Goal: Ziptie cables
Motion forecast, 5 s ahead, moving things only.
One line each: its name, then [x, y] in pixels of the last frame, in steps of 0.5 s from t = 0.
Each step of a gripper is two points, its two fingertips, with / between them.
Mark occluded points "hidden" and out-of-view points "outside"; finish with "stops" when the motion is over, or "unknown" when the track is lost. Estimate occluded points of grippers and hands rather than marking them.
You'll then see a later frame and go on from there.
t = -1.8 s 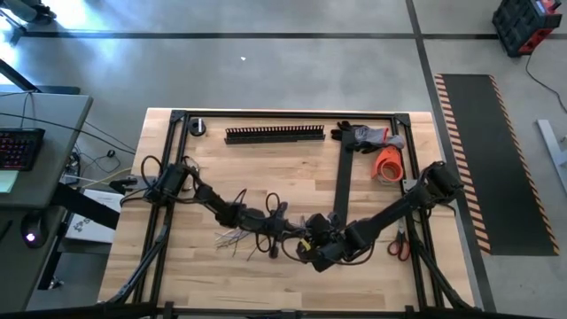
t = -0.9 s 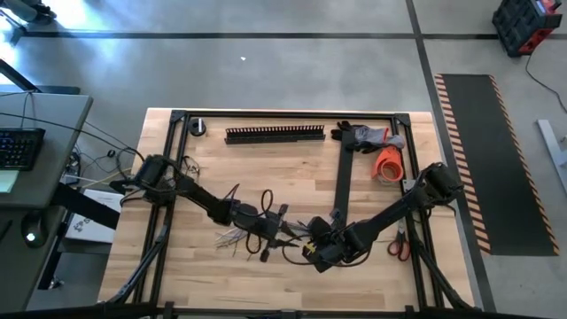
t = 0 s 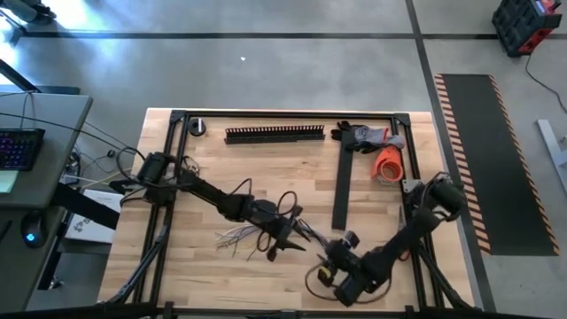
black zip tie: [317, 239] [318, 241] [319, 243] [319, 243] [319, 244] [322, 249] [327, 254] [329, 257] [327, 256] stops
robot's left gripper: [310, 242]/[306, 249] [322, 241]/[319, 248] [318, 238]/[313, 244] [320, 239]/[316, 243] [317, 242]/[317, 243] [309, 234]/[309, 234] [307, 234]/[307, 234] stops
robot's right gripper: [317, 254]/[324, 245] [317, 244]/[320, 240] [317, 240]/[317, 240] [317, 241]/[317, 241] [316, 242]/[316, 242] [326, 257]/[326, 257] [350, 278]/[350, 278] [378, 292]/[382, 289] [320, 258]/[328, 249] [304, 255]/[310, 245] [307, 247]/[312, 239]

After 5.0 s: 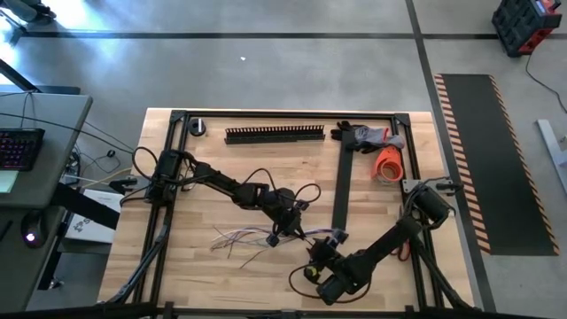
black zip tie: [324, 254] [324, 254] [322, 257] [324, 257] [326, 258] [322, 261] [303, 265] [298, 268] stops
robot's left gripper: [305, 238]/[305, 238] [305, 238]/[305, 238] [303, 237]/[303, 237] [302, 233]/[302, 233] [297, 227]/[293, 234] [292, 209]/[290, 217] [295, 180]/[295, 187] [290, 190]/[291, 198] [288, 165]/[290, 171] [281, 135]/[284, 143] [272, 138]/[274, 143]
robot's right gripper: [307, 247]/[312, 239] [306, 240]/[307, 238] [310, 253]/[310, 253] [316, 270]/[316, 270] [338, 278]/[343, 270] [338, 284]/[345, 277] [355, 241]/[361, 230] [341, 233]/[343, 223] [338, 243]/[339, 236] [336, 239]/[337, 234] [334, 239]/[335, 235]

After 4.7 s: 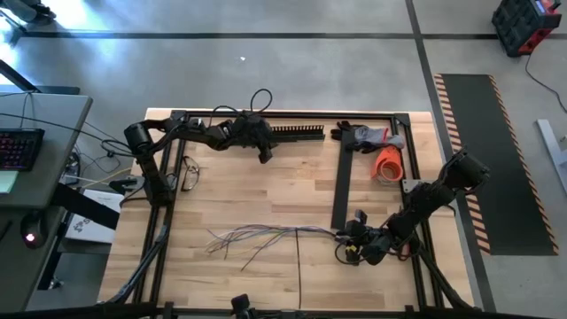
black zip tie: [299, 268] [296, 269] [293, 270] [291, 269] [290, 270] [287, 270] [286, 269] [288, 265] [291, 260] stops
black slotted cable duct: [275, 134] [275, 136] [275, 138] [275, 139] [276, 143] [280, 172] [284, 191] [285, 198] stops
robot's left gripper: [275, 136]/[278, 144] [272, 147]/[272, 147] [274, 164]/[274, 164] [267, 136]/[267, 146] [266, 131]/[266, 132] [271, 162]/[271, 162] [278, 185]/[278, 189] [277, 204]/[275, 215] [267, 238]/[266, 251] [272, 228]/[276, 247] [280, 213]/[286, 229]
robot's right gripper: [335, 238]/[336, 234] [333, 238]/[333, 238] [331, 244]/[331, 244] [330, 237]/[330, 236] [330, 236]/[330, 235] [328, 236]/[328, 236] [327, 234]/[327, 234] [325, 227]/[325, 227] [324, 223]/[324, 223] [323, 225]/[323, 225] [322, 229]/[322, 229]

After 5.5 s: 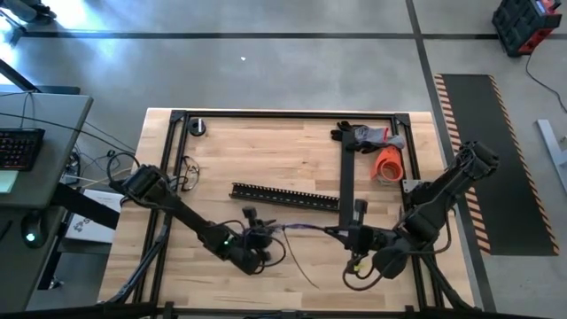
bundle of coloured wires: [275, 231] [268, 218] [268, 199] [271, 199] [273, 198] [273, 198] [274, 198] [274, 198] [273, 198] stops
black zip tie: [294, 260] [267, 245] [256, 230] [264, 233] [273, 235] [278, 237] [278, 236] [275, 236] [268, 230] [270, 228] [279, 230]
robot's left gripper: [277, 220]/[279, 224] [250, 211]/[250, 211] [233, 185]/[233, 185] [236, 187]/[236, 187] [227, 181]/[227, 185] [236, 182]/[236, 186] [276, 193]/[274, 205] [282, 189]/[283, 203] [262, 188]/[262, 189] [250, 191]/[250, 192] [252, 193]/[252, 194]
robot's right gripper: [325, 229]/[326, 229] [313, 222]/[313, 222] [309, 210]/[309, 210] [319, 212]/[319, 212] [326, 210]/[326, 210] [327, 208]/[327, 208] [320, 206]/[320, 206] [313, 208]/[313, 208] [312, 208]/[312, 208] [312, 205]/[312, 205] [321, 197]/[321, 197]

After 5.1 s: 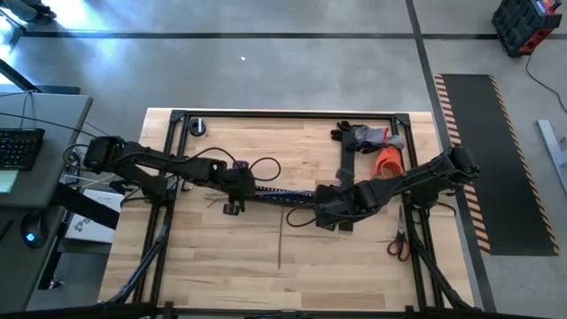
bundle of coloured wires: [270, 195] [273, 196] [278, 198] [280, 198] [280, 198] [280, 198] [279, 200] [275, 204] stops
black zip tie: [281, 230] [287, 228] [292, 227] [298, 228] [297, 227] [296, 227] [294, 228] [291, 231] stops
black slotted cable duct: [285, 198] [286, 198] [287, 198] [288, 198] [289, 197] [289, 196] [286, 197] [279, 201] [274, 204] stops
robot's left gripper: [250, 191]/[250, 194] [249, 188]/[248, 194] [258, 205]/[259, 212] [265, 199]/[265, 208] [269, 208]/[269, 213] [266, 204]/[266, 205] [266, 194]/[265, 202] [249, 207]/[249, 208] [250, 209]/[250, 215] [264, 178]/[266, 188] [269, 181]/[271, 191]
robot's right gripper: [324, 195]/[324, 195] [330, 197]/[330, 197] [342, 207]/[342, 206] [341, 210]/[346, 195] [342, 223]/[348, 207] [338, 228]/[345, 211] [338, 229]/[344, 213] [333, 229]/[340, 213] [341, 211]/[351, 198] [345, 180]/[362, 169] [333, 160]/[345, 145]

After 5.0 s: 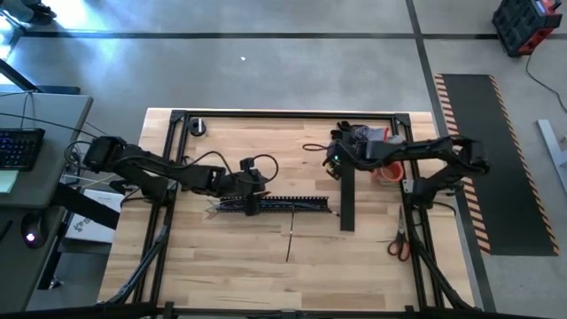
flat black duct cover: [347, 181] [347, 181] [347, 181] [347, 181] [347, 181] [346, 180] [342, 180] [342, 181] [342, 183] [343, 184] [336, 186]
grey and black work gloves: [368, 137] [368, 137] [368, 137] [368, 137] [368, 137] [368, 137] [366, 137] [358, 138] [347, 139] [337, 140] [335, 140]
robot's right gripper: [333, 160]/[345, 145] [343, 171]/[355, 156] [345, 162]/[362, 155] [340, 165]/[357, 160] [334, 166]/[351, 161] [332, 162]/[349, 156] [332, 166]/[349, 161] [332, 167]/[345, 162] [330, 168]/[339, 163] [325, 171]/[333, 165] [323, 186]/[329, 177]

